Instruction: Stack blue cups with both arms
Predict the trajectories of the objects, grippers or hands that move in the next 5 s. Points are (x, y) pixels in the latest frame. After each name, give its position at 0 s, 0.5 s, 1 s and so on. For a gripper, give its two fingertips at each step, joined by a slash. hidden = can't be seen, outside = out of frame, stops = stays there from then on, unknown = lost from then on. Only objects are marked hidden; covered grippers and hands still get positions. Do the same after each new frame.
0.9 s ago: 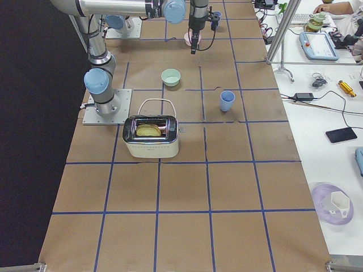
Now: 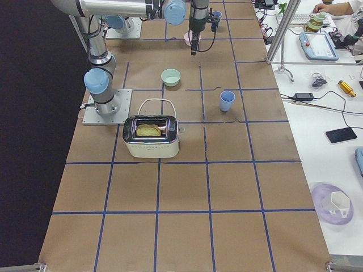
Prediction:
blue cup: (227, 101) (227, 101) (227, 101) (227, 101) (227, 101) (227, 101) (227, 101) (227, 101) (226, 101) (223, 89) (219, 77)
blue cup: (216, 20) (216, 20) hidden hidden hidden hidden (217, 22) (219, 26) (222, 29) (221, 37) (220, 45)
right gripper: (193, 55)/(193, 50) (194, 55)/(195, 50) (201, 57)/(201, 52) (211, 61)/(211, 56) (219, 76)/(219, 71) (226, 94)/(226, 88) (230, 105)/(229, 100) (227, 105)/(227, 101) (225, 105)/(225, 102) (221, 92)/(222, 89) (218, 78)/(218, 75)
left gripper: outside outside outside outside outside outside (218, 24)/(218, 20) (220, 27)/(220, 23) (223, 30)/(223, 26) outside outside

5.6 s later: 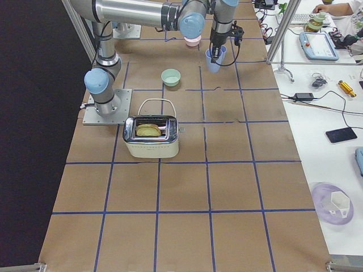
blue cup: (214, 61) (220, 46) (221, 42) (221, 40) (222, 37) (221, 40) (221, 45) (221, 46) stops
right gripper: (213, 61)/(214, 58) (219, 47)/(220, 44) (220, 43)/(220, 41) (220, 40)/(221, 38) (221, 37)/(221, 35) (220, 40)/(221, 38) (220, 44)/(221, 41) (218, 46)/(219, 43) (216, 48)/(217, 44) (207, 50)/(208, 45) (195, 52)/(196, 46)

